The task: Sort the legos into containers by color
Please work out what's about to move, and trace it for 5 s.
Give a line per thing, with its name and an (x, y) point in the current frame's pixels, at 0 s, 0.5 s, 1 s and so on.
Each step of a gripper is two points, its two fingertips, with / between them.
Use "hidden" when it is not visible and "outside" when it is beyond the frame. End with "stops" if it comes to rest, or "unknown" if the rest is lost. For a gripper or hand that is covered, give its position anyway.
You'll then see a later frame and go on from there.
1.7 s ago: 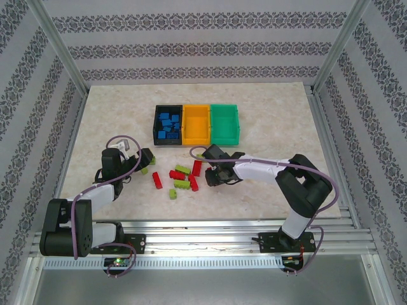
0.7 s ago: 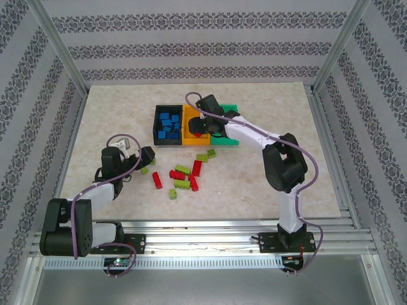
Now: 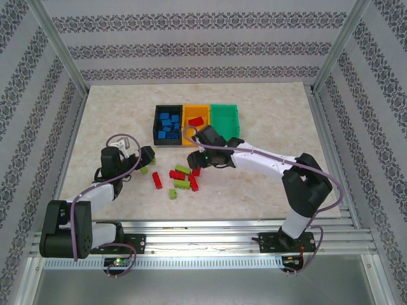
narrow red brick: (193, 182) (193, 182) (192, 181) (191, 180) (190, 179) (191, 157) (195, 133) (194, 132) hidden hidden (193, 133)
robot's right gripper: (192, 162)/(203, 158) (194, 186)/(204, 182) (191, 188)/(201, 184) (191, 189)/(199, 186) (190, 188)/(196, 186) (186, 170)/(193, 167) (193, 128)/(201, 127) (191, 131)/(201, 130) (183, 158)/(192, 154) (191, 168)/(200, 163) (193, 166)/(203, 164)

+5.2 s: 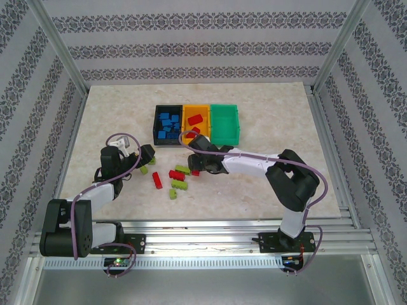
long red brick: (196, 168) hidden hidden hidden hidden hidden hidden (202, 126) hidden (202, 126) (202, 126)
robot's right gripper: (193, 163)/(203, 162) (191, 163)/(201, 163) (195, 165)/(206, 164) (203, 167)/(207, 167) (206, 148)/(210, 148) (201, 126)/(206, 127) (199, 123)/(206, 123) (200, 129)/(207, 129) (186, 146)/(194, 144) (172, 165)/(179, 162) (160, 183)/(167, 179)

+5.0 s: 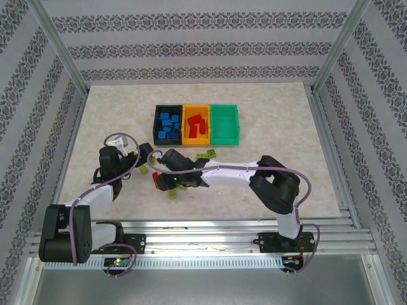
narrow red brick: (157, 180) hidden hidden hidden (172, 159) (192, 126) (190, 128) stops
robot's right gripper: (160, 183)/(167, 179) (152, 182)/(162, 177) (154, 182)/(162, 178) (160, 180)/(164, 178) (172, 155)/(177, 154) (191, 131)/(195, 131) (189, 126)/(194, 127) (186, 129)/(194, 129) (182, 151)/(190, 148) (177, 175)/(184, 171) (178, 176)/(185, 172)

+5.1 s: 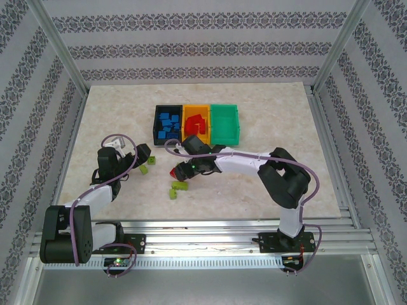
wide red brick: (178, 175) (178, 175) (178, 175) hidden hidden hidden (176, 167) (189, 140) (194, 132) (195, 130) (196, 128)
robot's right gripper: (178, 175)/(185, 171) (178, 173)/(185, 169) (180, 170)/(188, 165) (175, 176)/(184, 170) (173, 177)/(182, 170) (170, 175)/(178, 170) (171, 171)/(176, 167) (180, 137)/(186, 134) (190, 125)/(199, 123) (197, 141)/(206, 139) (209, 157)/(219, 155)

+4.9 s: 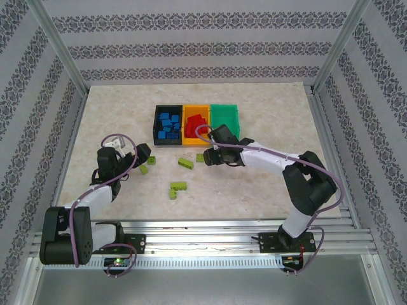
robot's left gripper: (133, 154)/(148, 146) (134, 155)/(148, 147) (134, 155)/(148, 147) (134, 155)/(148, 147) (135, 156)/(149, 148) (135, 156)/(149, 148) (135, 157)/(149, 149) (135, 158)/(149, 150) (139, 157)/(157, 153) (145, 161)/(160, 161) (152, 162)/(159, 163)
robot's right gripper: (208, 157)/(218, 155) (209, 155)/(219, 153) (209, 155)/(217, 153) (211, 157)/(218, 155) (221, 145)/(228, 144) (224, 133)/(233, 133) (221, 145)/(230, 144) (214, 163)/(223, 160) (214, 158)/(223, 155) (217, 157)/(226, 155) (218, 157)/(228, 155)

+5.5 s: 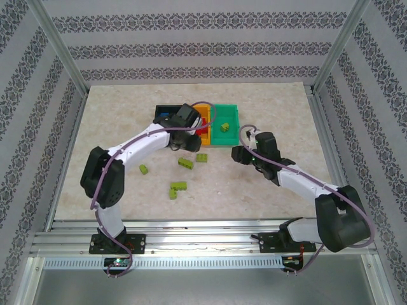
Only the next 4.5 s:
robot's left gripper: (189, 145)/(195, 146) (217, 124)/(223, 125) (213, 129)/(226, 133) (195, 146)/(210, 151) (196, 152)/(211, 157) (195, 153)/(210, 158) (195, 156)/(208, 161) (201, 155)/(210, 158) (217, 128)/(226, 131) (222, 123)/(237, 128)
robot's right gripper: (233, 150)/(242, 150) (239, 149)/(248, 150) stops

